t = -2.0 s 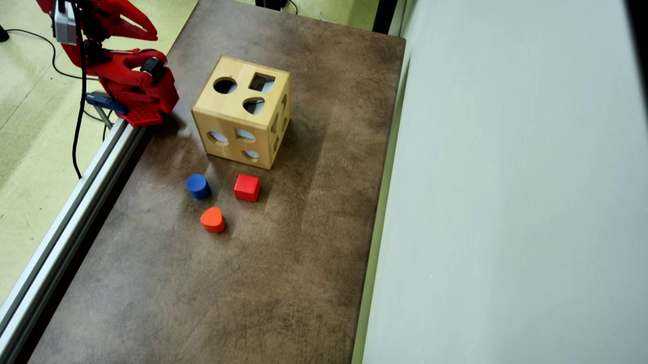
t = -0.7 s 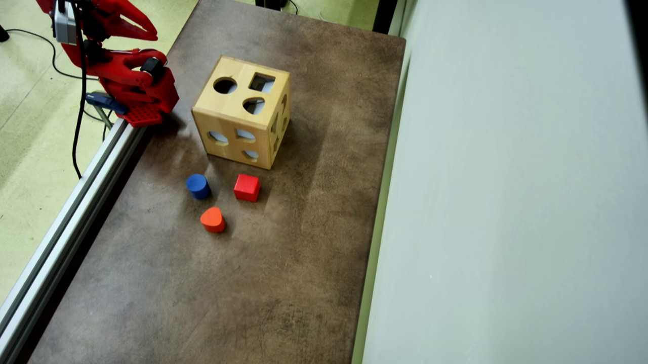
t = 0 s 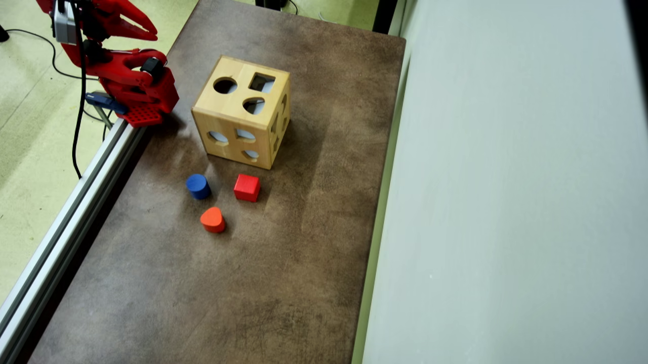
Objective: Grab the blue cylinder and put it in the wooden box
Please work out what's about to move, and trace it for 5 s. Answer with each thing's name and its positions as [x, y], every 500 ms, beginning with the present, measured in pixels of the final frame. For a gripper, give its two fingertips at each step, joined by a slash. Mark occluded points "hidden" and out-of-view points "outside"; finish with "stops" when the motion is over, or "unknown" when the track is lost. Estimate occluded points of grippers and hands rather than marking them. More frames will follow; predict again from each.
gripper: [159, 38]/[159, 37] [168, 38]/[169, 36] [165, 69]/[166, 68] [159, 113]/[160, 114] [151, 139]/[152, 140] [159, 155]/[176, 157] [160, 156]/[179, 158] [168, 174]/[186, 179] [179, 175]/[202, 182] [180, 173]/[203, 181] [187, 180]/[210, 187]

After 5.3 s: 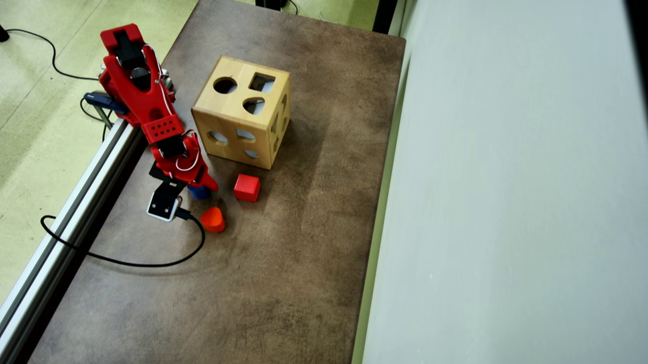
blue cylinder: [198, 186] [199, 186] [193, 189] [190, 191] [189, 191] [189, 191] [189, 191] [189, 191] [188, 191] [188, 189] [179, 160]
gripper: [187, 180]/[210, 187] [190, 178]/[207, 183] [191, 178]/[195, 179] [191, 177]/[214, 183] [188, 171]/[211, 177] [182, 173]/[205, 180] [180, 175]/[202, 183] [177, 179]/[199, 187] [180, 186]/[197, 192] [180, 186]/[192, 191] [175, 161]/[188, 163]

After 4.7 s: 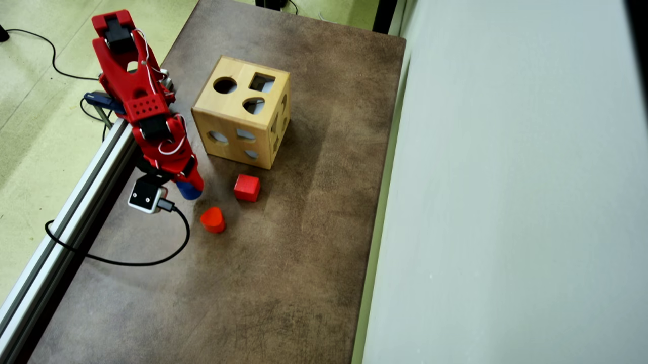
blue cylinder: [188, 186] [173, 143] [214, 90] [215, 84] [216, 77] [218, 76] [219, 77] hidden hidden hidden hidden
gripper: [181, 184]/[194, 188] [166, 142]/[178, 142] [202, 93]/[215, 88] [207, 75]/[220, 69] [206, 78]/[219, 72] [207, 75]/[220, 69] [207, 77]/[220, 71] [207, 77]/[223, 69] [207, 77]/[223, 69] [196, 58]/[207, 43] [180, 43]/[185, 25]

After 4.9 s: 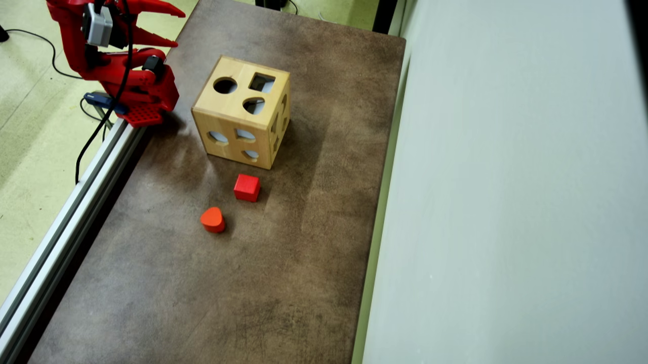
gripper: [180, 43]/[185, 25] [175, 51]/[181, 34] [173, 51]/[174, 49] [157, 28]/[157, 27] [153, 28]/[153, 26] stops

